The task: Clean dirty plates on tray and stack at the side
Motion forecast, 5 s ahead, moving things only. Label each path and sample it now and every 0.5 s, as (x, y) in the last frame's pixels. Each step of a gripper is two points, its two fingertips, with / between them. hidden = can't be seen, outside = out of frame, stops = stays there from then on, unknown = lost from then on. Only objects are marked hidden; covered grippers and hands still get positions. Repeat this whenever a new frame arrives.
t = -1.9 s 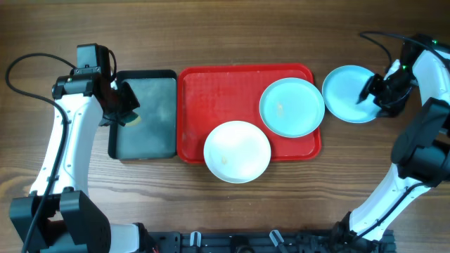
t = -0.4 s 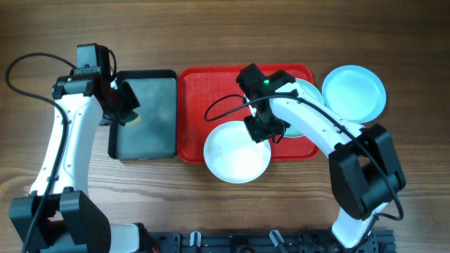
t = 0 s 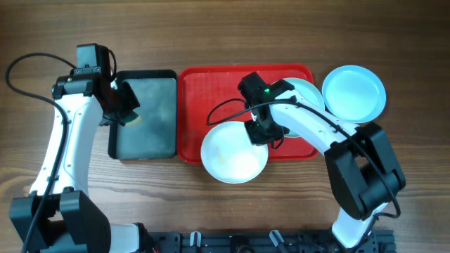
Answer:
white plate: (234, 152) (218, 119) (219, 103) stops
green and yellow sponge: (131, 118) (131, 118) (131, 118) (132, 108) (168, 79) (181, 85) (193, 90) stops
robot's left gripper: (126, 110)/(127, 109) (126, 110)/(127, 109) (126, 109)/(127, 109) (128, 99)/(128, 99) (168, 71)/(168, 71) (197, 84)/(197, 84) stops
robot's right gripper: (260, 141)/(265, 140) (249, 111)/(249, 111) (250, 99)/(251, 99) (245, 85)/(264, 84) (240, 88)/(261, 87) (249, 90)/(257, 90) (245, 98)/(249, 97) (246, 94)/(248, 94) stops

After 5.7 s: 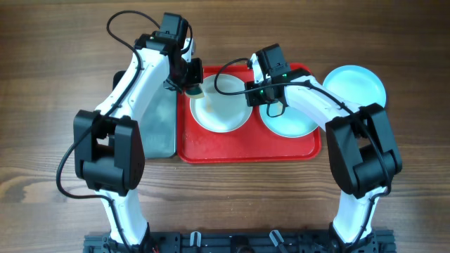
white plate: (221, 103) (222, 103) (222, 103) (223, 103) (221, 104) (212, 109) stops
green and yellow sponge: (195, 91) (197, 103) (203, 108) (208, 109) (208, 101) (200, 93) (193, 108) (199, 112) (206, 105) (204, 106) (210, 106)
robot's left gripper: (197, 84)/(197, 84) (203, 95)/(203, 95) (205, 103)/(205, 103) (220, 108)/(220, 108) (208, 85)/(208, 85) (202, 83)/(202, 83) (196, 101)/(196, 101) (198, 106)/(198, 106) (219, 113)/(219, 113) (205, 101)/(206, 101) (210, 100)/(210, 100)
robot's right gripper: (250, 95)/(250, 95) (250, 95)/(250, 95) (250, 96)/(250, 96) (252, 95)/(252, 95) (252, 96)/(252, 96) (240, 103)/(240, 103) stops

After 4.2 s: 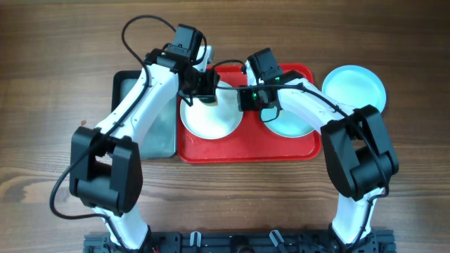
white plate: (212, 110) (212, 110) (212, 109) (210, 113) (210, 113) (208, 109) (191, 94) (175, 79) (160, 65) (144, 52) (190, 46)
green and yellow sponge: (208, 100) (202, 110) (215, 106) (212, 111) (159, 115) (134, 116) (138, 119) (138, 120) (133, 119) (128, 117) (133, 117)
robot's left gripper: (212, 91)/(212, 91) (206, 102)/(206, 102) (222, 104)/(222, 104) (215, 89)/(215, 89) (114, 91)/(114, 91) (133, 106)/(133, 106) (135, 109)/(135, 109) (143, 111)/(143, 111) (132, 117)/(132, 117) (128, 113)/(128, 113) (137, 112)/(138, 111)
robot's right gripper: (240, 103)/(240, 103) (240, 103)/(240, 103) (241, 102)/(241, 102) (236, 103)/(239, 102) (235, 107)/(243, 106) (239, 105)/(240, 105) (236, 69)/(236, 69) (208, 68)/(208, 68) (194, 47)/(195, 46) (170, 39)/(171, 39) (170, 32)/(170, 32)

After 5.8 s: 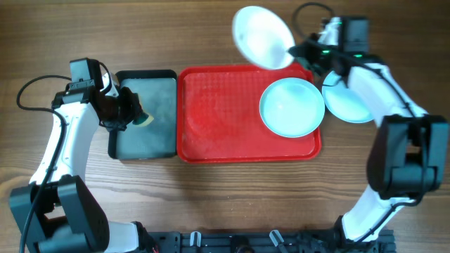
white plate: (264, 37) (319, 68) (358, 93) (354, 93) stops
teal plate: (292, 108) (292, 108) (292, 108) (292, 108) (292, 108) (263, 114) (240, 119) (240, 119) (240, 109) (238, 110) (235, 114)
green and yellow sponge: (142, 117) (142, 117) (142, 117) (142, 117) (142, 117) (142, 117) (142, 117) (142, 117) (161, 107) (178, 106) (194, 107)
robot's left gripper: (140, 112)/(140, 111) (139, 110)/(140, 110) (139, 110)/(140, 109) (139, 110)/(140, 109) (139, 110)/(140, 109) (139, 110)/(140, 109) (139, 110)/(140, 109) (139, 110)/(140, 110) (153, 102)/(154, 102) (183, 97)/(183, 97) (210, 101)/(210, 101)
robot's right gripper: (290, 50)/(290, 51) (369, 92)/(370, 92) (390, 104)/(391, 105) (347, 93)/(360, 100) (317, 99)/(329, 99) (302, 110)/(303, 110) (261, 111)/(274, 112) (266, 111)/(273, 110) (269, 111)/(270, 111) (260, 114)/(260, 114) (260, 115)/(260, 115)

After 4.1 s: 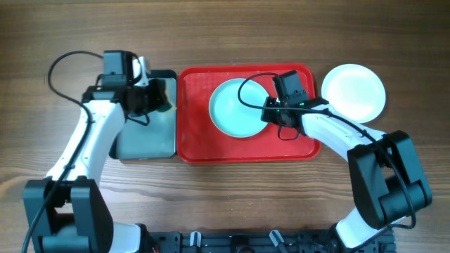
teal plate: (240, 108) (237, 111) (234, 115) (232, 117) (234, 117) (234, 115) (237, 115) (236, 115) (235, 115) (230, 118) (225, 117)
green and yellow sponge: (165, 105) (181, 106) (197, 107) (211, 109) (216, 114) (216, 116) (229, 120) (218, 100) (216, 115) (235, 131) (223, 111)
robot's left gripper: (164, 98)/(165, 97) (182, 87)/(182, 87) (213, 102)/(213, 102) (215, 100)/(215, 100) (217, 107)/(218, 107) (218, 107)/(218, 107) (226, 113)/(226, 113) (224, 96)/(226, 96) (220, 106)/(220, 106) (237, 126)/(237, 126) (226, 89)/(226, 89)
robot's right gripper: (269, 114)/(269, 114) (260, 114)/(260, 114) (260, 116)/(261, 116) (260, 116)/(261, 116) (263, 111)/(266, 111) (264, 111)/(265, 111) (265, 111)/(265, 111) (265, 111)/(266, 111) (265, 111)/(265, 111) (259, 114)/(260, 114) (254, 111)/(254, 111)

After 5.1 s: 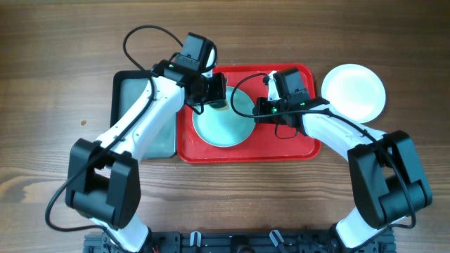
teal plate: (224, 117) (225, 118) (224, 120) (224, 120) (219, 105) (199, 83) (153, 85) (156, 48) (196, 50) (235, 51) (308, 74)
green and yellow sponge: (219, 105) (210, 119) (229, 114) (199, 94) (148, 103) (121, 120) (126, 126) (129, 124) (148, 115) (166, 106) (189, 106)
robot's left gripper: (221, 95)/(221, 95) (209, 114)/(209, 114) (226, 111)/(226, 111) (206, 83)/(207, 83) (123, 90)/(123, 90) (121, 115)/(121, 115) (123, 119)/(123, 119) (123, 119)/(123, 119) (123, 119)/(123, 119) (147, 102)/(147, 102) (203, 102)/(203, 102)
robot's right gripper: (254, 111)/(254, 111) (256, 115)/(257, 115) (254, 117)/(254, 117) (249, 117)/(258, 117) (252, 119)/(252, 119) (235, 75)/(235, 75) (170, 59)/(170, 59) (160, 38)/(160, 38) (180, 41)/(180, 41) (252, 42)/(252, 42) (374, 79)/(374, 79)

